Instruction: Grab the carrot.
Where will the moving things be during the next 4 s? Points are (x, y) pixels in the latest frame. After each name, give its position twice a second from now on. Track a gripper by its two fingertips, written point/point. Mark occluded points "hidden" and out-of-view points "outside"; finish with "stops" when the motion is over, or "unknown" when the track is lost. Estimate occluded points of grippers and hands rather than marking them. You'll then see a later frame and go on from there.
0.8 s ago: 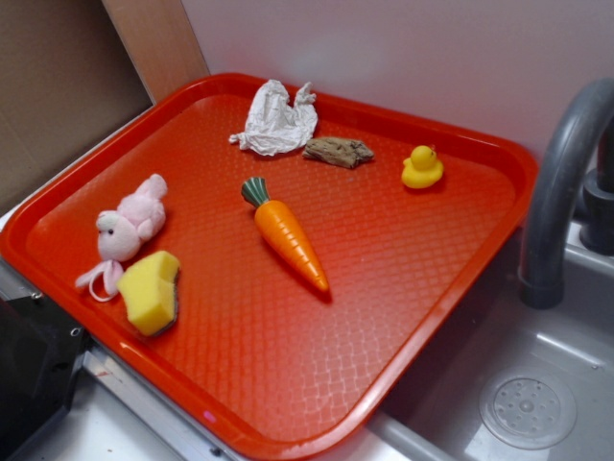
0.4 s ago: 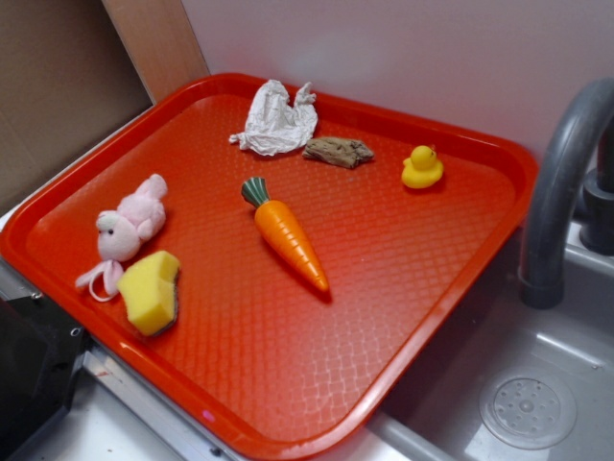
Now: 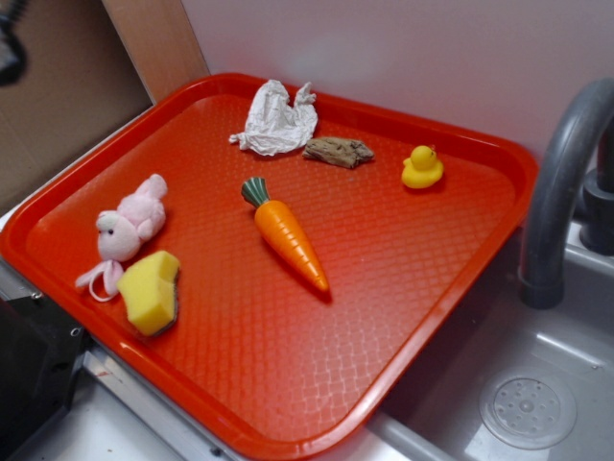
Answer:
orange toy carrot: (285, 235) (285, 235) (285, 235) (285, 235) (285, 235) (277, 238) (268, 241) (242, 179) (204, 75)
robot's right gripper: outside/(22, 60) (138, 70)/(219, 95) (209, 123)/(305, 112) (225, 190)/(306, 165) (250, 221)/(325, 191) (242, 244)/(313, 211) (248, 254)/(301, 233) (240, 154)/(292, 145) (232, 18)/(273, 41)

